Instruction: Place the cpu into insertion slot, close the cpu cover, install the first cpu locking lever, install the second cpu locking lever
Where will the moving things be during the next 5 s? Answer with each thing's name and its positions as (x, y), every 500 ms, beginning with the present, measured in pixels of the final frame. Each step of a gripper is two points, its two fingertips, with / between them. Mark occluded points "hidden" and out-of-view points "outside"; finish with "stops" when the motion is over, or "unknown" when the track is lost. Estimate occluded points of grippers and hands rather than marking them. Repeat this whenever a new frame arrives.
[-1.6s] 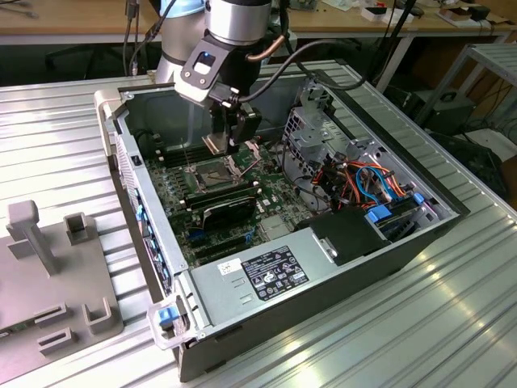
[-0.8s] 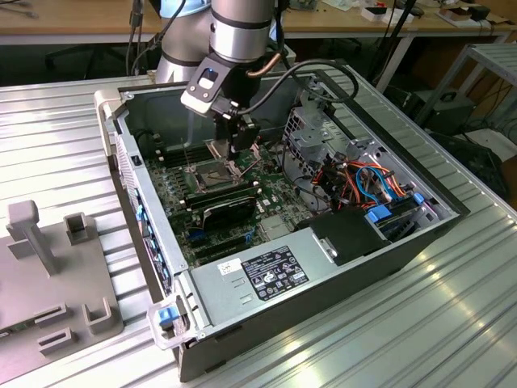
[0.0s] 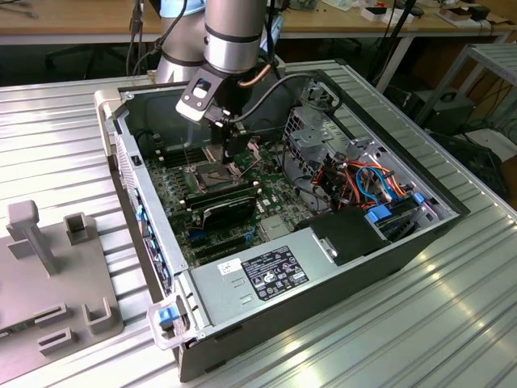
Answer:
square CPU chip: (217, 153) (216, 156) (215, 160) (214, 163) (213, 167) (213, 167) stops
gripper: (227, 162)/(217, 146) (225, 164)/(216, 148) (223, 169)/(214, 153) (223, 172)/(214, 156) (222, 175)/(213, 159) (222, 176)/(213, 160) stops

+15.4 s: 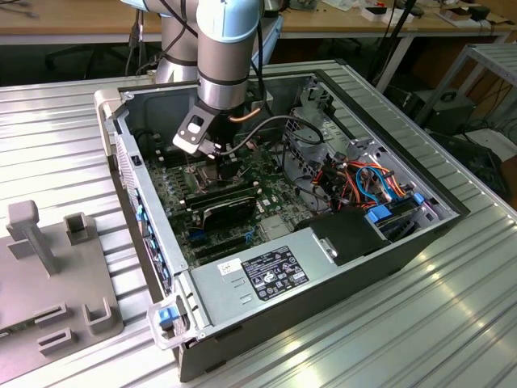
gripper: (222, 182)/(213, 166) (222, 182)/(213, 166) (223, 183)/(212, 165) (223, 182)/(212, 164) (223, 180)/(212, 162) (223, 177)/(212, 159) (220, 171)/(214, 161) (218, 166)/(217, 164) stops

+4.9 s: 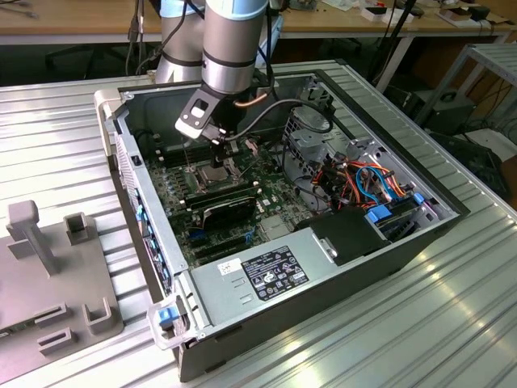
gripper: (218, 165)/(218, 165) (218, 163)/(218, 163) (219, 161)/(219, 161) (219, 161)/(219, 161) (223, 160)/(223, 160) (228, 155)/(228, 155) (240, 147)/(239, 147) (246, 145)/(246, 145) (253, 141)/(253, 141) (260, 139)/(260, 139) (265, 138)/(265, 138)

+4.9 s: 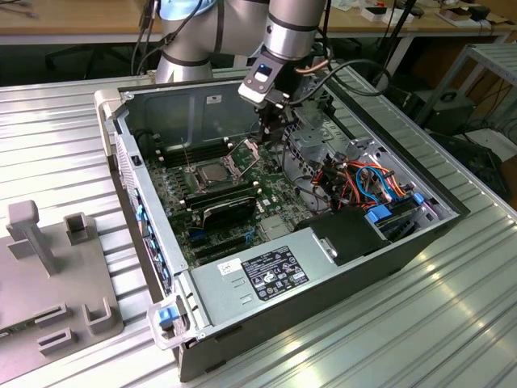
gripper: (265, 138)/(265, 138) (265, 140)/(265, 140) (265, 142)/(264, 142) (263, 143)/(263, 143) (263, 144)/(263, 143) (261, 144)/(261, 144) (260, 144)/(260, 144) (258, 144)/(258, 144) (255, 145)/(255, 144) (251, 145)/(251, 145) (246, 146)/(246, 146)

